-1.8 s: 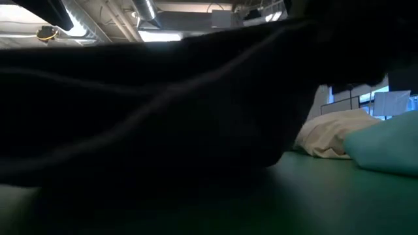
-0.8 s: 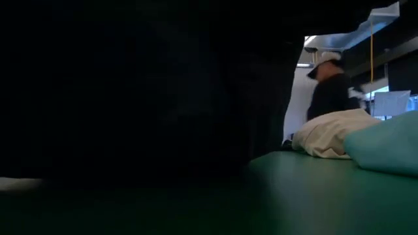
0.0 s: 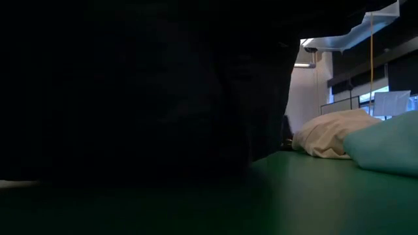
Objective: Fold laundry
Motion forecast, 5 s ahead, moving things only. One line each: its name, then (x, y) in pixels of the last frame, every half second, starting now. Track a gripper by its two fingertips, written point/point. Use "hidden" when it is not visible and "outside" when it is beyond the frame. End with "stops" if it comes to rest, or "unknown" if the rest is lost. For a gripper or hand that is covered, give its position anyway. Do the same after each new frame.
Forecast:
dark gray garment: (140, 88) (136, 89) (131, 90) (131, 90) (131, 90) (131, 90) (131, 91) (131, 92) (131, 92) (131, 94) (130, 97)
robot's left gripper: outside (70, 10)/outside outside (81, 9)/outside (21, 103)/outside outside outside (8, 90)/outside (16, 74)/outside outside outside
robot's right gripper: (210, 40)/(209, 40) (200, 48)/(200, 48) (190, 59)/(191, 59) (189, 60)/(189, 60) (190, 62)/(190, 62) (190, 62)/(190, 62) (190, 62)/(190, 62) (191, 70)/(191, 70) (192, 71)/(192, 71) (192, 72)/(192, 72) (192, 76)/(193, 76)

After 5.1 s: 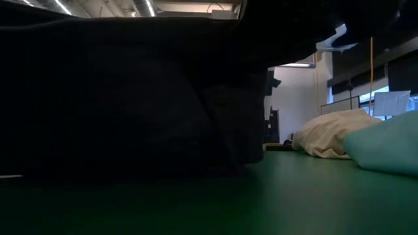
dark gray garment: (129, 97) (129, 99) (127, 104) (127, 106) (127, 106) (139, 101) (148, 95) (150, 90) (131, 91) (136, 95) (131, 114)
robot's left gripper: outside (71, 82)/(38, 58) (33, 87)/outside (14, 132)/outside (15, 147)/outside outside outside outside outside outside (65, 77)/(65, 75)
robot's right gripper: (191, 77)/(192, 77) (190, 78)/(191, 78) (190, 79)/(191, 79) (190, 79)/(191, 79) (190, 80)/(191, 80) (202, 94)/(202, 93) outside outside outside outside (169, 67)/(170, 67)

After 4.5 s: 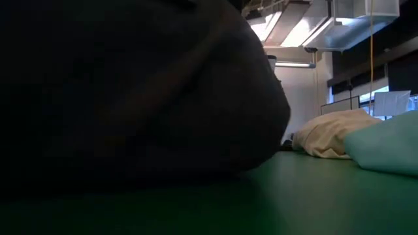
dark gray garment: (136, 95) (131, 114) (132, 127) (140, 128) stops
robot's left gripper: outside (65, 77)/(65, 75) (76, 132)/(77, 132) (79, 121)/(83, 118) (69, 97)/(73, 95) (76, 91)/(80, 86) stops
robot's right gripper: outside (169, 67)/(170, 67) (165, 130)/(167, 129) (175, 122)/(180, 119) (181, 87)/(187, 83) (170, 80)/(173, 79) (167, 76)/(170, 77) (159, 50)/(160, 52) (168, 54)/(170, 55) (154, 25)/(155, 32) (154, 81)/(154, 71)

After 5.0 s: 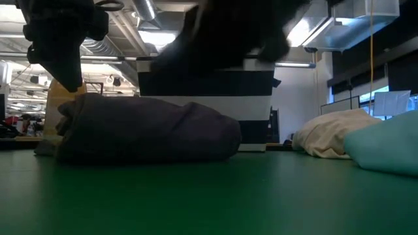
dark gray garment: (142, 130) (142, 130) (142, 130) (141, 128) (149, 125) (136, 121) stops
robot's left gripper: (76, 91)/(80, 86) (76, 91)/(80, 86) (76, 91)/(80, 86) (76, 91)/(80, 86) (76, 91)/(80, 86) (76, 91)/(80, 86) (93, 86)/(99, 80) (143, 6)/outside outside outside outside
robot's right gripper: (154, 81)/(154, 71) (176, 141)/(175, 102) (181, 154)/(181, 124) (184, 132)/(184, 130) (229, 144)/(227, 142) (208, 144)/(206, 140) (204, 144)/(202, 141) stops

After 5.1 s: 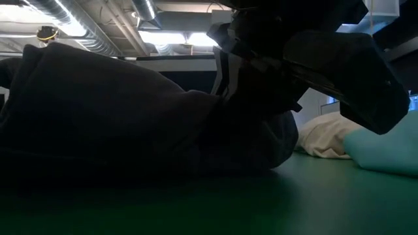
dark gray garment: (135, 119) (135, 119) (135, 119) (135, 121) (140, 133) (153, 136) (159, 135) (165, 135) (155, 135) (150, 130) (169, 102)
robot's left gripper: outside (101, 23)/(78, 13) (87, 23)/outside (97, 69)/outside (116, 124)/(54, 158) (130, 133)/(104, 164) (132, 131)/(130, 135) (125, 136)/(122, 140) (117, 144)/(113, 149) (80, 133)/(72, 137) outside
robot's right gripper: (204, 141)/(203, 138) (204, 141)/(203, 138) (203, 140)/(202, 137) (199, 134)/(199, 133) (200, 134)/(199, 132) (206, 140)/(206, 138) (230, 127)/(222, 113) (270, 127)/(242, 87) (261, 167)/(242, 119) (256, 148)/(254, 145) (321, 113)/(319, 112)

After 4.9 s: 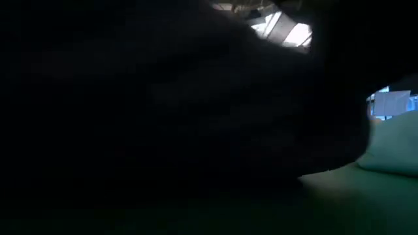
dark gray garment: (173, 104) (153, 91) (108, 91) (102, 88) (110, 84) (171, 78) (238, 65) (268, 55) (313, 69) (330, 69) (336, 67)
robot's right gripper: (307, 128)/(305, 127) (259, 24)/(258, 25) (156, 17)/(155, 18) (119, 53)/(119, 53) (189, 27)/(189, 27) outside outside outside outside outside outside

